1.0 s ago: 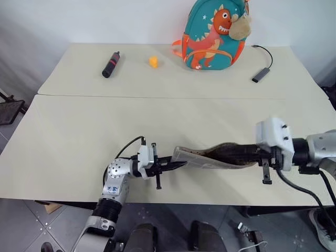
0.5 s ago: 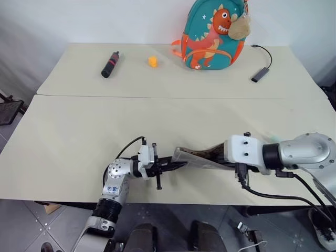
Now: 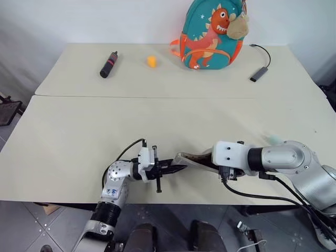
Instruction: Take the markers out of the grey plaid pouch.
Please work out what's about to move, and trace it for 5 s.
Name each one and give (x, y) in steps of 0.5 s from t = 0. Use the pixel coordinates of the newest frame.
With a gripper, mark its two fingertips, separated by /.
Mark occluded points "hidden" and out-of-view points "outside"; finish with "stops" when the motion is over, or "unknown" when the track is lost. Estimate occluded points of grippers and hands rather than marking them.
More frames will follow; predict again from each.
grey plaid pouch: (212, 162) (207, 159) (205, 157) (205, 156) (208, 156) (211, 156) (210, 160) (208, 164) (192, 157) (139, 134) (96, 135)
black and red marker: hidden hidden hidden hidden hidden (221, 123) (266, 143) (272, 155) (266, 153) stops
left gripper: (187, 166)/(185, 162) (184, 167)/(183, 162) (182, 165)/(181, 161) (182, 165)/(181, 161) (182, 165)/(181, 161) (182, 165)/(181, 162) (181, 168)/(180, 165) (180, 169)/(179, 166) (166, 162)/(165, 159) (120, 143)/(117, 141) (82, 144)/(80, 143)
right gripper: (198, 165)/(198, 160) (195, 167)/(196, 155) (193, 168)/(196, 151) (197, 162)/(201, 145) (206, 148)/(208, 134) (215, 135)/(216, 123) (262, 146)/(264, 141) (269, 156)/(274, 149) (263, 163)/(275, 141) (239, 196)/(244, 161) (218, 182)/(225, 150)

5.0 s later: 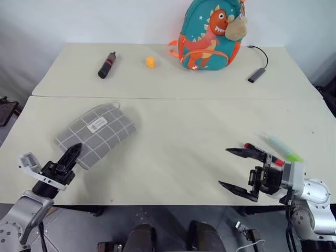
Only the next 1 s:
grey plaid pouch: (96, 135) (91, 147) (96, 142)
left gripper: (82, 144)/(80, 143) (75, 181)/(57, 172) (103, 185)/(94, 160)
right gripper: (218, 182)/(225, 150) (223, 180)/(230, 150) (256, 186)/(260, 155)

